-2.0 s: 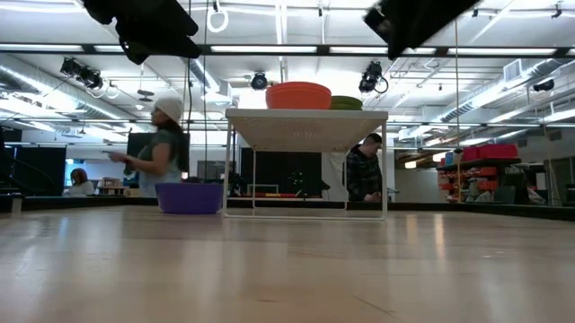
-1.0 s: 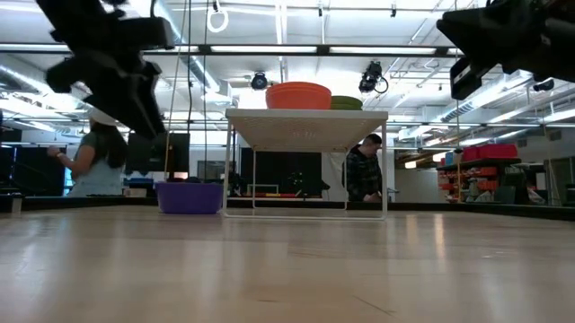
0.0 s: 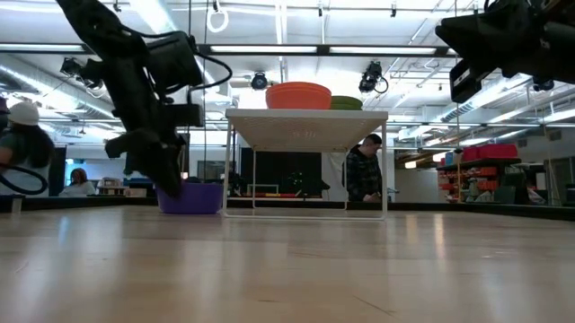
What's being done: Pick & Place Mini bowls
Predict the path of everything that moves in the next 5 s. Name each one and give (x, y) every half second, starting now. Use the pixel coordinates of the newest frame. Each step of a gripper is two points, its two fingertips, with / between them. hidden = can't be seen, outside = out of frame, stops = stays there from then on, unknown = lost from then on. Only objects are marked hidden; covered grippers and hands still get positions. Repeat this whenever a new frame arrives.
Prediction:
purple bowl: (190, 198) (179, 192) (214, 152) (249, 113) (269, 96) (267, 107) (268, 109) (270, 109) hidden hidden hidden
robot's left gripper: (181, 194)/(177, 197) (175, 187)/(174, 187) (224, 57)/(224, 57) (280, 40)/(280, 40) (278, 93)/(278, 93) (277, 102)/(277, 102) (277, 102)/(278, 102) (276, 93)/(279, 93) (283, 98)/(283, 98) (257, 84)/(258, 84) (223, 116)/(223, 116)
robot's right gripper: (443, 22)/(438, 28) (443, 23)/(438, 29) (442, 26)/(438, 32) (442, 27)/(438, 32) (442, 29)/(438, 34) (442, 30)/(437, 36) (442, 31)/(437, 37) (442, 31)/(437, 37) (442, 35)/(437, 40) (442, 42)/(437, 47) (442, 45)/(437, 51)

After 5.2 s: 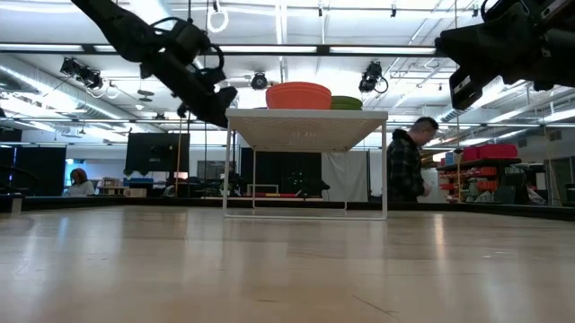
robot's left gripper: (232, 124)/(232, 124) (249, 112)/(250, 112) (229, 58)/(229, 58) (197, 32)/(197, 32) (161, 37)/(161, 36) (146, 47)/(146, 47) (153, 71)/(153, 71) (153, 87)/(152, 86) (153, 82)/(152, 81) stops
robot's right gripper: (442, 36)/(437, 42) (442, 36)/(437, 41) (449, 11)/(444, 17) (452, 19)/(447, 24) (458, 51)/(455, 55) (450, 71)/(447, 75) (449, 70)/(447, 73) (449, 78)/(447, 82) (449, 86)/(447, 88) (454, 81)/(451, 83) (469, 66)/(465, 70)

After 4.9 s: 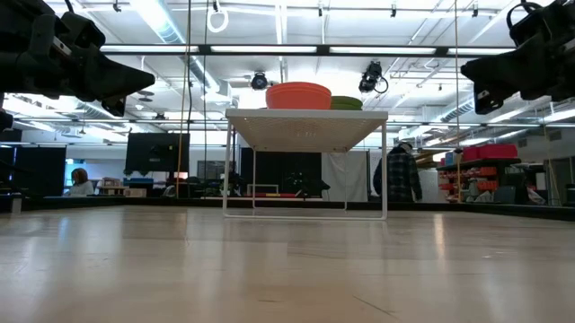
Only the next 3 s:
robot's left gripper: (153, 81)/(152, 80) (153, 81)/(152, 80) (153, 81)/(152, 80) (149, 75)/(148, 74) (145, 71)/(144, 70) stops

